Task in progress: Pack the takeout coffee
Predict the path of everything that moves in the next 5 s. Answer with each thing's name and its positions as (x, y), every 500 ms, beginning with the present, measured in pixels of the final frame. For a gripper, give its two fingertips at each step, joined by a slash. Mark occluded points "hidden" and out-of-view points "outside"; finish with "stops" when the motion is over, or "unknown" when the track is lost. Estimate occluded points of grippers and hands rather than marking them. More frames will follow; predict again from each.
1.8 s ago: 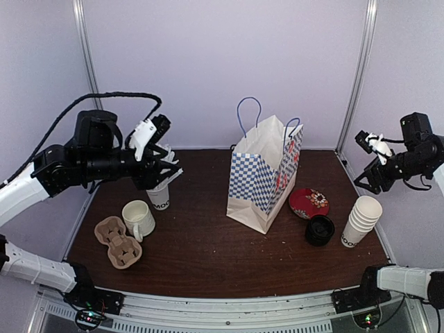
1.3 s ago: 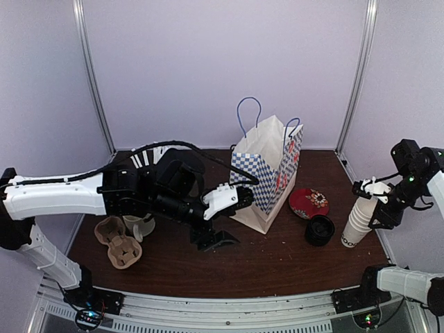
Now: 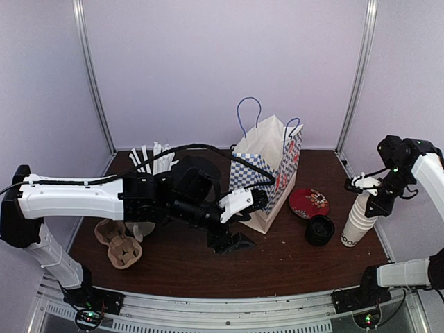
white paper cup: (363, 213) (363, 202) (365, 195) (367, 193) (362, 165) (313, 197) (250, 235) (209, 247) (200, 244) stops
stack of white paper cups: (358, 223) (357, 217) (357, 214) (355, 217) stops
robot's left gripper: (249, 219)/(254, 245) (249, 219)/(254, 245) (246, 220)/(252, 245) (246, 219)/(252, 244) (241, 209)/(249, 235) (200, 173)/(218, 195) (161, 157)/(186, 171) (119, 144)/(147, 153) (119, 147)/(146, 156) (122, 149)/(149, 159) (140, 151)/(166, 166)
robot's right gripper: (366, 215)/(367, 213) (369, 202)/(369, 202) (371, 193)/(371, 193) (371, 195)/(371, 194) (375, 162)/(375, 161) (325, 198)/(325, 198) (259, 242)/(259, 242) (204, 247)/(204, 247) (205, 248)/(204, 248) (208, 254)/(206, 247) (239, 248)/(233, 227)

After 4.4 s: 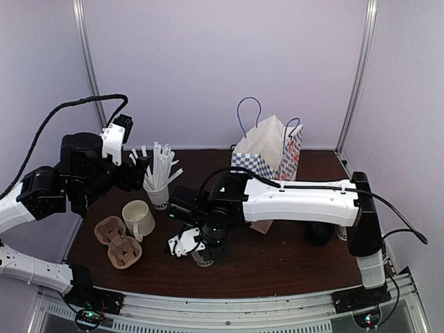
black cup lid: (320, 226) (320, 226) (320, 226) (320, 226) (320, 226) (320, 225) (319, 217) (310, 201) (285, 167) (283, 161) (282, 161)
robot's left gripper: (122, 149)/(149, 159) (136, 151)/(162, 164) (174, 163)/(195, 184) (187, 170)/(206, 192) (187, 169)/(207, 192) (188, 170)/(207, 193) (191, 170)/(210, 193) (203, 175)/(221, 205) (244, 159)/(259, 202) (260, 147)/(279, 190) (263, 141)/(285, 181)
robot's right gripper: (207, 253)/(206, 248) (227, 252)/(221, 233) (311, 233)/(311, 221) (322, 238)/(324, 228) (317, 237)/(319, 230) (317, 238)/(318, 235) (318, 226)/(319, 224) (307, 213)/(307, 211) (291, 176)/(291, 175) (290, 166)/(289, 165) (290, 166)/(289, 166)

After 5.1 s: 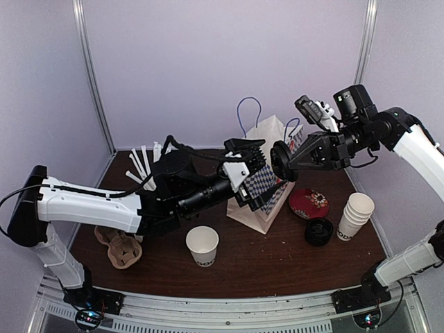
black cup lid: (282, 161) (282, 161) (280, 159) (280, 160) (274, 163) (246, 176) (218, 199) (203, 215) (198, 228) (201, 234) (202, 237)
robot's left gripper: (264, 142)/(285, 181) (271, 146)/(289, 187) (270, 144)/(290, 181) (270, 146)/(290, 181) (270, 148)/(288, 180) (248, 156)/(263, 188) (211, 184)/(221, 214) (193, 202)/(201, 229) (196, 213)/(203, 238) (198, 219)/(205, 243) (200, 223)/(206, 246)
robot's right gripper: (290, 166)/(289, 166) (290, 165)/(289, 165) (288, 163)/(287, 162) (287, 165)/(285, 164) (286, 165)/(283, 164) (296, 183)/(292, 175) (299, 230)/(299, 219) stops

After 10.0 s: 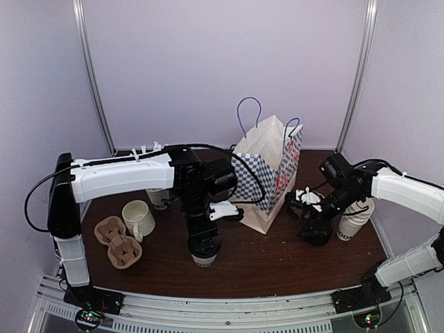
blue checkered paper bag: (264, 174) (264, 174) (264, 174) (264, 174) (263, 173) (263, 173) (262, 172) (261, 171) (261, 171) (261, 170) (266, 164)
robot's left gripper: (201, 228)/(210, 254) (196, 216)/(206, 244) (181, 196)/(199, 217) (182, 219)/(201, 229) (185, 225)/(201, 231) (186, 228)/(200, 233) (185, 230)/(198, 234) (187, 230)/(200, 234) (184, 218)/(200, 225) (170, 230)/(181, 232) (174, 242)/(185, 241)
robot's right gripper: (298, 236)/(298, 224) (297, 237)/(298, 225) (286, 213)/(287, 204) (252, 245)/(254, 240) (226, 244)/(231, 240) (214, 248)/(221, 244) (211, 247)/(217, 246) (213, 247)/(218, 245) (215, 238)/(220, 233) (213, 226)/(216, 223) (217, 226)/(222, 223)

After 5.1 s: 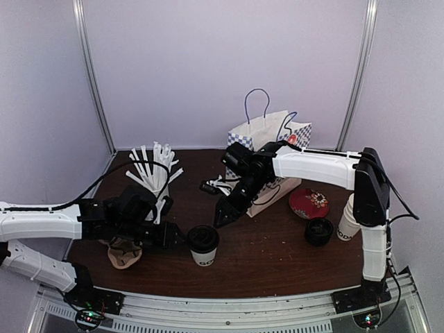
robot's left gripper: (175, 242)/(187, 241) (173, 243)/(186, 241) (179, 247)/(192, 245) (183, 251)/(195, 249) (182, 251)/(195, 251) (175, 226)/(192, 233) (185, 212)/(198, 236) (198, 223)/(204, 254) (206, 226)/(211, 250) stops
robot's right gripper: (216, 227)/(221, 224) (214, 229)/(220, 227) (215, 230)/(220, 228) (215, 231)/(221, 228) (213, 231)/(219, 228) (215, 214)/(221, 210) (285, 193)/(282, 183) (304, 210)/(307, 200) stops

